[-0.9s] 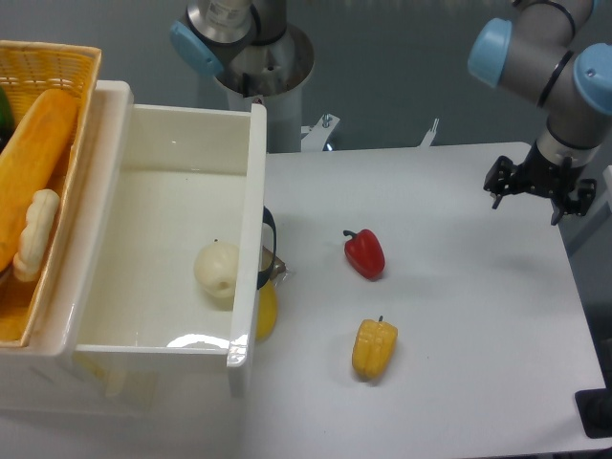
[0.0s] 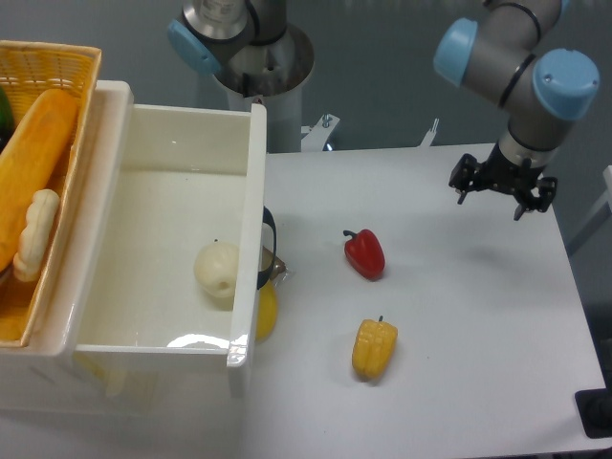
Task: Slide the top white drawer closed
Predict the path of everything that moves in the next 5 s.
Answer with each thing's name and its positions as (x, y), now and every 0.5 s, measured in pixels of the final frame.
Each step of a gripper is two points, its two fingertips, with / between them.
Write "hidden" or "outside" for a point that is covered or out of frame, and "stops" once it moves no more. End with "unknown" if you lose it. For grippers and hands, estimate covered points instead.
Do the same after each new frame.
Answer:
white drawer with black handle: (172, 245) (172, 245) (172, 245) (172, 245) (172, 245) (172, 245) (172, 245) (172, 245) (172, 245) (161, 245) (151, 245)
pale cream pear: (218, 270) (218, 270) (218, 270) (218, 270) (218, 270) (218, 270) (218, 270) (218, 270) (218, 270) (204, 268) (188, 267)
gripper: (508, 215)/(457, 199) (504, 205)/(451, 194) (457, 222)/(436, 218) (409, 233)/(404, 233) (366, 239)/(362, 238) (321, 269)/(318, 268) (300, 269)/(298, 269) (285, 262)/(283, 262) (278, 262)/(277, 261) (263, 262)/(262, 262) (247, 263)/(245, 263)

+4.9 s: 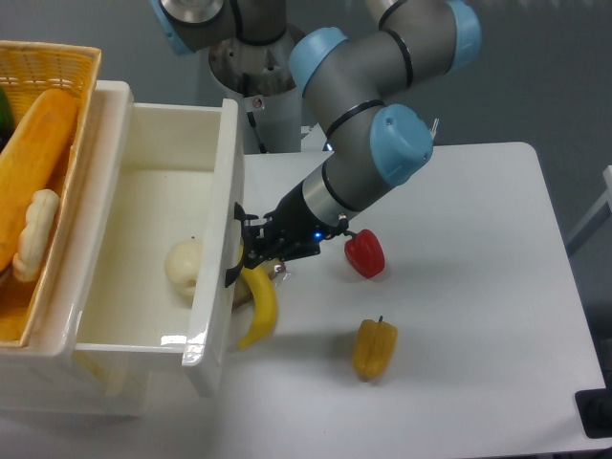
white drawer with black handle: (152, 245) (144, 245) (134, 245) (121, 245) (113, 244) (107, 244) stops
pale cream pear: (189, 267) (178, 267) (159, 267) (137, 267) hidden hidden hidden hidden hidden hidden hidden
gripper: (248, 263)/(246, 263) (239, 264)/(237, 263) (218, 268)/(216, 267) (192, 269)/(191, 269) (167, 274)/(165, 273) (147, 278)/(145, 277) (162, 281)/(151, 279) (299, 287)/(281, 286) (424, 253)/(394, 255) (487, 230)/(453, 239) (537, 219)/(490, 227)

